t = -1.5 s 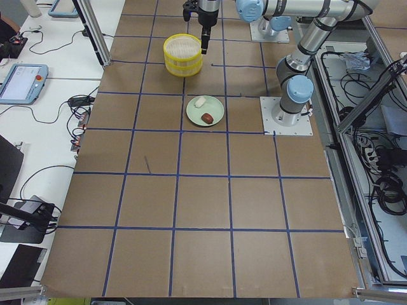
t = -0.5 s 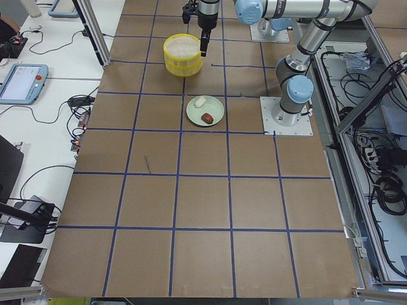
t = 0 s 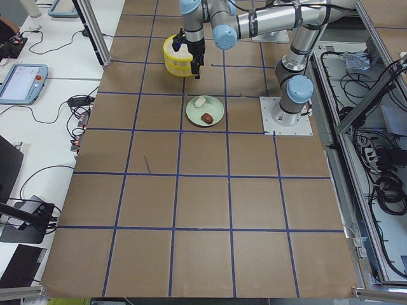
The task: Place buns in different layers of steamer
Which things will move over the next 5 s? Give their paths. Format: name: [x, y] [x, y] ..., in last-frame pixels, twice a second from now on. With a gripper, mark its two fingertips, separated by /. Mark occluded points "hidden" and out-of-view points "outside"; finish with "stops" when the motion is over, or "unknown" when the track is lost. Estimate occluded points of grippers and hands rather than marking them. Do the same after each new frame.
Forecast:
white bun: [200, 102] [200, 102] [200, 102] [200, 102] [198, 100] [193, 95] [188, 89] [184, 82] [184, 70] [183, 63] [182, 64]
yellow steamer layer: [182, 50] [182, 50] [182, 50] [182, 50] [182, 50] [182, 48] [181, 47] [181, 43] [181, 35] stops
robot's left gripper: [198, 78]/[202, 66] [194, 96]/[198, 84] [198, 105]/[201, 93] [201, 105]/[202, 97] [199, 101]/[199, 100] [186, 90]/[187, 90] [186, 87]/[186, 87] [187, 83]/[187, 83] [187, 72]/[187, 71] [184, 60]/[184, 60] [184, 64]/[183, 55]
robot's right gripper: outside outside [185, 17]/[186, 9] [182, 35]/[184, 26] [181, 42]/[183, 33] [183, 43]/[185, 38] [184, 41]/[184, 40] [184, 34]/[185, 33] [182, 22]/[182, 21] stops

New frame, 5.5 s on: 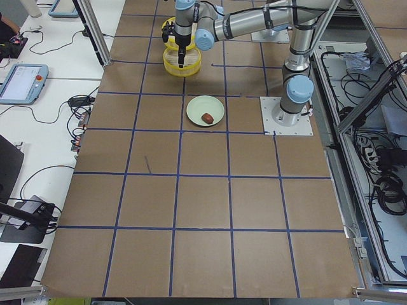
brown bun: [207, 118] [207, 118] [207, 118] [207, 118] [207, 118] [207, 118] [207, 118] [207, 118] [207, 118] [199, 107] [190, 94]
yellow steamer layer: [181, 34] [183, 43] [183, 47] [181, 47] [180, 47] [180, 47] [180, 47] stops
robot's left gripper: [181, 68]/[182, 56] [192, 62]/[194, 50] [199, 60]/[201, 47] [200, 84]/[202, 72] [204, 99]/[207, 88] [203, 108]/[206, 97] [198, 115]/[201, 105] [203, 122]/[205, 112] [205, 122]/[207, 112] [205, 117]/[206, 114] [189, 93]/[189, 92]
robot's right gripper: [184, 23]/[184, 22] [188, 35]/[189, 34] [188, 38]/[188, 38] [186, 38]/[187, 37] [187, 38]/[187, 37] [187, 38]/[187, 37] [186, 39]/[187, 38] [187, 40]/[188, 38] [186, 41]/[189, 34] [185, 21]/[189, 13] outside

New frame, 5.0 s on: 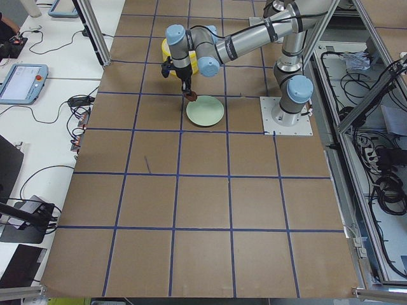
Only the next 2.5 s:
brown bun: [190, 95] [186, 58] [183, 51] [179, 45] [176, 40] [173, 41]
robot's left gripper: [190, 95]/[190, 93] [186, 59]/[186, 58] [183, 47]/[183, 46] [184, 51]/[182, 42] [182, 55]/[182, 42] [185, 53]/[185, 40]

